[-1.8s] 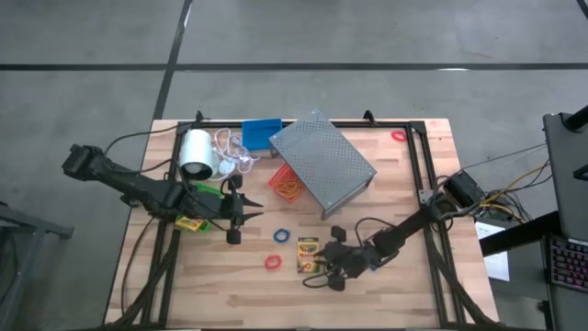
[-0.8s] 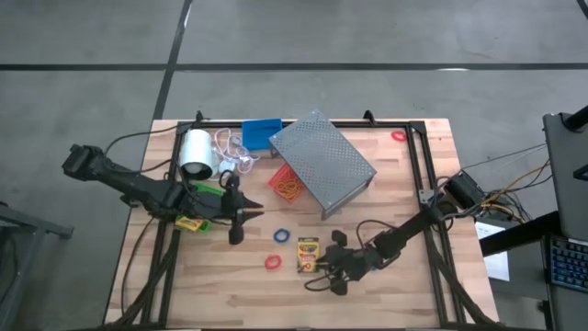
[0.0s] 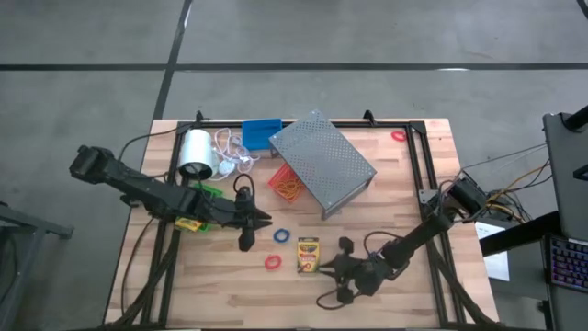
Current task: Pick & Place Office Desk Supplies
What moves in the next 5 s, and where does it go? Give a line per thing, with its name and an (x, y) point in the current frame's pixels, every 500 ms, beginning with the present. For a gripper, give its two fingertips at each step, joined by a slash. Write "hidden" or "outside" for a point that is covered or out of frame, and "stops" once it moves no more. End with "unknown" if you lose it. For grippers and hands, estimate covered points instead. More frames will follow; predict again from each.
robot's left gripper: (272, 218)/(272, 223) (274, 204)/(275, 209) (282, 181)/(283, 187) (279, 185)/(280, 190) (280, 193)/(281, 198) (283, 196)/(284, 200) (285, 203)/(286, 207) (285, 203)/(286, 208) (284, 215)/(285, 219) (291, 221)/(291, 224) (293, 225)/(293, 229)
robot's right gripper: (319, 272)/(320, 268) (324, 257)/(326, 253) (341, 228)/(342, 223) (328, 257)/(330, 253) (322, 267)/(324, 264) (319, 270)/(321, 267) (313, 271)/(315, 267) (315, 271)/(318, 268) (317, 273)/(319, 270) stops

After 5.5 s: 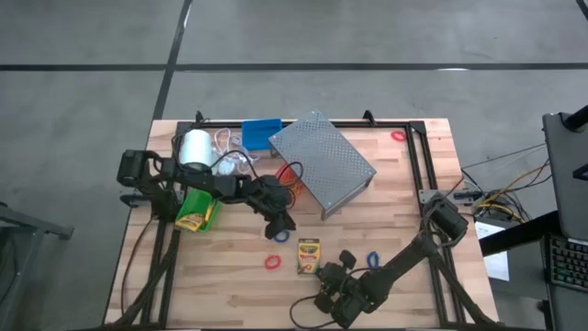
robot's left gripper: (295, 227)/(295, 230) (295, 227)/(295, 230) (293, 229)/(293, 233) (292, 229)/(292, 233) (292, 230)/(292, 234) (292, 231)/(292, 235) (292, 231)/(292, 235) (296, 236)/(296, 239) (297, 233)/(298, 236) (297, 235)/(298, 239) (296, 240)/(297, 244)

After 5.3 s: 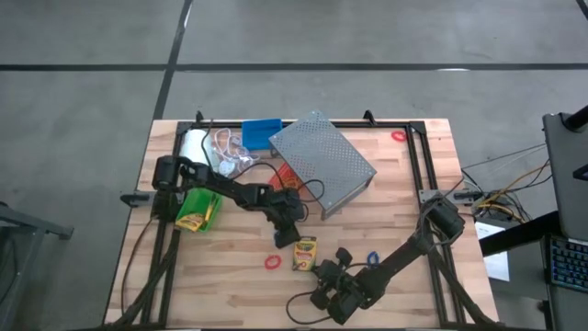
yellow crayon box: (304, 254) (305, 254) (305, 255) (306, 255) (309, 253) (310, 241) (293, 222) (273, 204) (253, 198) (227, 193) (215, 197)
robot's left gripper: (298, 242)/(298, 245) (298, 243)/(298, 245) (298, 244)/(298, 245) (299, 244)/(299, 244) (301, 241)/(301, 241) (302, 228)/(302, 228) (288, 213)/(288, 213) (258, 194)/(258, 194) (241, 193)/(241, 193) (216, 186)/(216, 186) (207, 196)/(207, 196)
robot's right gripper: (313, 271)/(314, 270) (313, 271)/(314, 270) (313, 270)/(314, 269) (312, 270)/(313, 268) (310, 265)/(311, 264) (312, 257)/(313, 256) (313, 257)/(314, 256) (317, 253)/(318, 251) (322, 246)/(323, 245) (323, 242)/(324, 240) (324, 241)/(324, 240)

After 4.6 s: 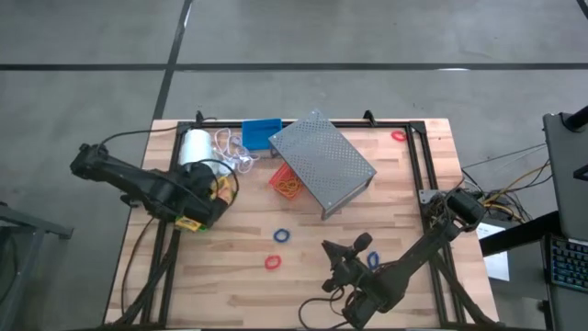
yellow crayon box: (221, 192) (213, 198) (209, 200) (206, 202) (204, 208) (205, 207) (200, 205) (195, 207) stops
robot's left gripper: (210, 186)/(210, 186) (206, 197)/(206, 197) (206, 197)/(206, 197) (208, 189)/(208, 189) (203, 198)/(203, 198) (204, 190)/(204, 190) (193, 187)/(193, 187) (188, 193)/(188, 193) (189, 188)/(189, 188) (188, 189)/(188, 189) (181, 198)/(182, 198)

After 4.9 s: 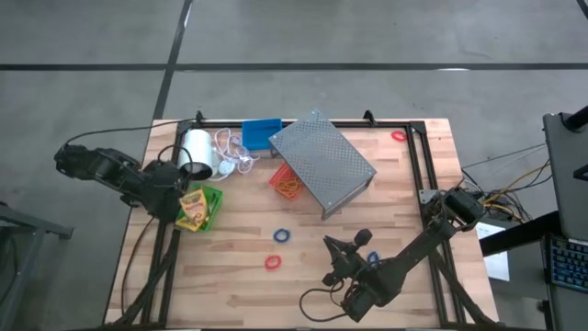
robot's right gripper: (324, 237)/(325, 236) (324, 237)/(325, 236) (324, 237)/(325, 236) (324, 237)/(325, 236) (324, 237)/(325, 236) (324, 237)/(325, 236) (324, 236)/(325, 235) (323, 236)/(324, 235) (285, 246)/(285, 246) (265, 233)/(265, 233) (262, 222)/(262, 220)

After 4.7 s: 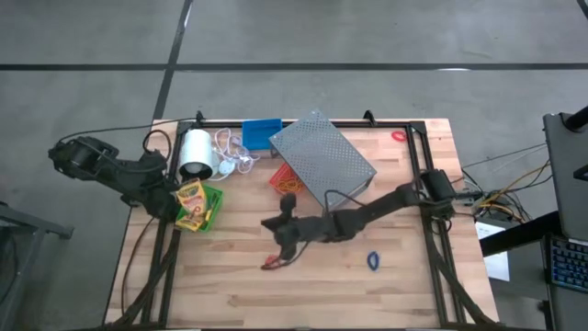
yellow crayon box: (192, 198) (191, 199) (191, 199) (191, 199) (191, 200) (191, 200) (192, 200) (193, 200) (193, 200) (193, 201) (193, 211)
robot's right gripper: (261, 224)/(261, 223) (262, 223)/(262, 219) (261, 219)/(261, 213) (241, 216)/(240, 212) (223, 211)/(222, 208) (217, 215)/(216, 212) (215, 217)/(214, 215) (215, 220)/(214, 217) (208, 230)/(207, 226) stops

